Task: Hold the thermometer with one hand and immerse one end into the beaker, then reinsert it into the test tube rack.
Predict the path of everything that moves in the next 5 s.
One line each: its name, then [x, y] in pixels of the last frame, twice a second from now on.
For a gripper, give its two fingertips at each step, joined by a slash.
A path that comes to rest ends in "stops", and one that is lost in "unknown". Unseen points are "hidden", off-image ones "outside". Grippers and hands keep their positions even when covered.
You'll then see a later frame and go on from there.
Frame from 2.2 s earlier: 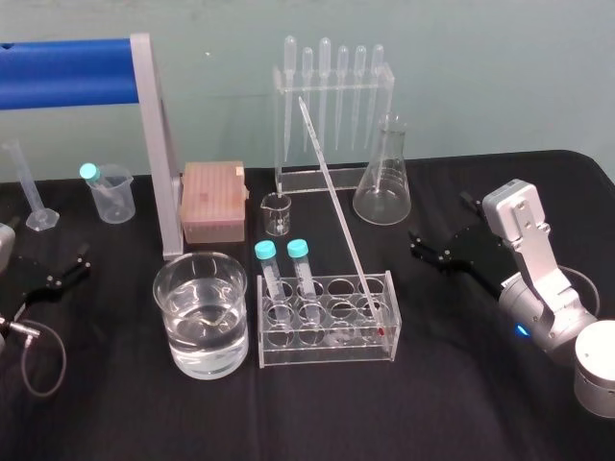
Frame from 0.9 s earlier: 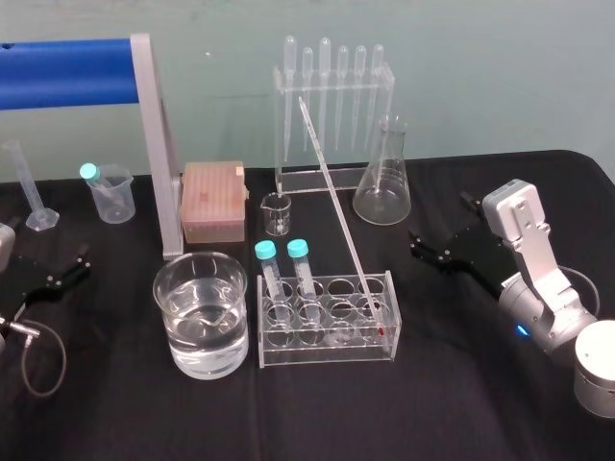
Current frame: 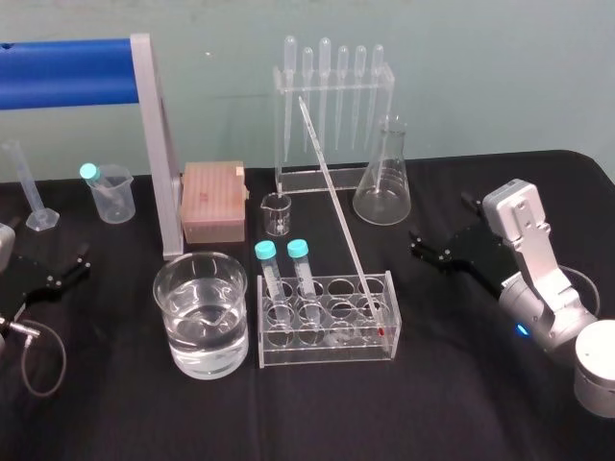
robot's right gripper: [410, 226]/[460, 197] [428, 154]/[483, 136] [362, 113]/[417, 88] [305, 130]/[357, 105] [289, 151]/[339, 129] [288, 161]/[337, 140] [287, 162]/[336, 141] [287, 162]/[336, 141] [291, 160]/[330, 143] [304, 155]/[320, 148] [313, 154]/[316, 152]

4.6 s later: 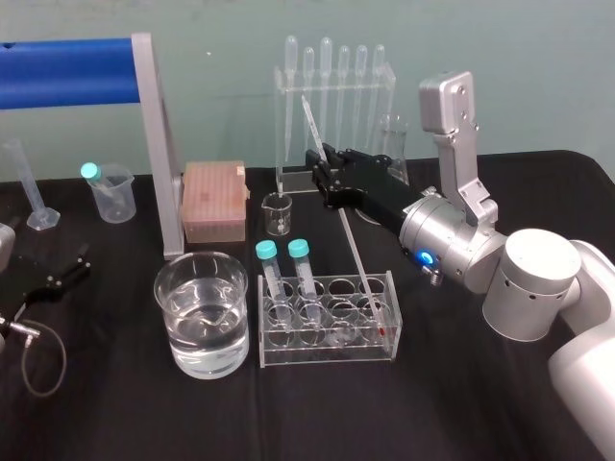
glass thermometer with red bulb: [343, 215] [348, 204] [352, 162] [329, 93] [259, 77] [195, 117] [169, 161] [167, 181] [170, 189] [173, 196] [174, 198]
robot's right gripper: [307, 154]/[319, 149] [313, 153]/[317, 152] [328, 100]/[332, 98] outside outside [154, 27]/[157, 24] [124, 103]/[127, 100] [127, 142]/[130, 138] [135, 146]/[138, 143] [138, 143]/[141, 140] [139, 142]/[142, 139]

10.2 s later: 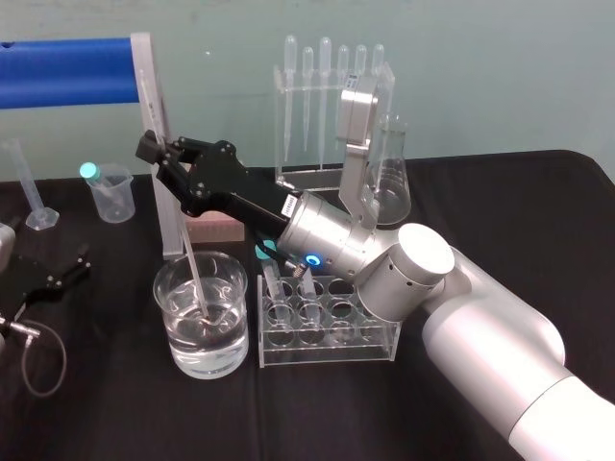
glass thermometer with red bulb: [174, 198] [174, 198] [184, 151] [319, 66] [400, 123] [396, 159] [378, 174] [369, 194] [365, 205] [369, 211] [369, 212]
robot's right gripper: [139, 142]/[142, 139] [139, 143]/[141, 140] [153, 87]/[155, 84] outside [386, 56]/[389, 53] [382, 98]/[385, 95] [362, 112]/[365, 109] [350, 135]/[353, 133] [347, 149]/[350, 147] [352, 153]/[355, 151] [351, 153]/[354, 151]

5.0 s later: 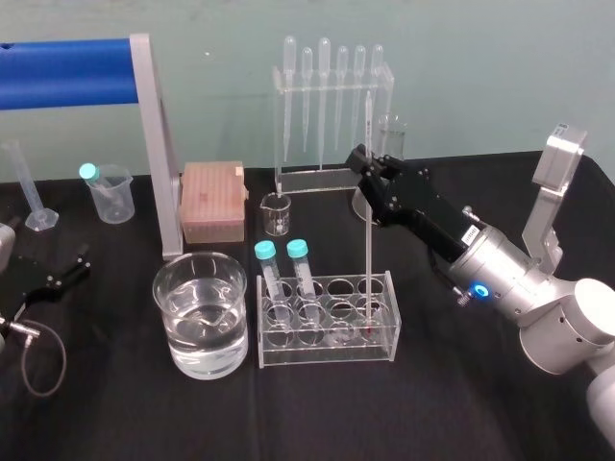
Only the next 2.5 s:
glass thermometer with red bulb: [369, 212] [365, 211] [344, 215] stops
robot's right gripper: [351, 153]/[354, 151] [340, 156]/[357, 143] [332, 162]/[364, 138] [341, 159]/[379, 135] [427, 174]/[483, 157] [439, 196]/[495, 182]

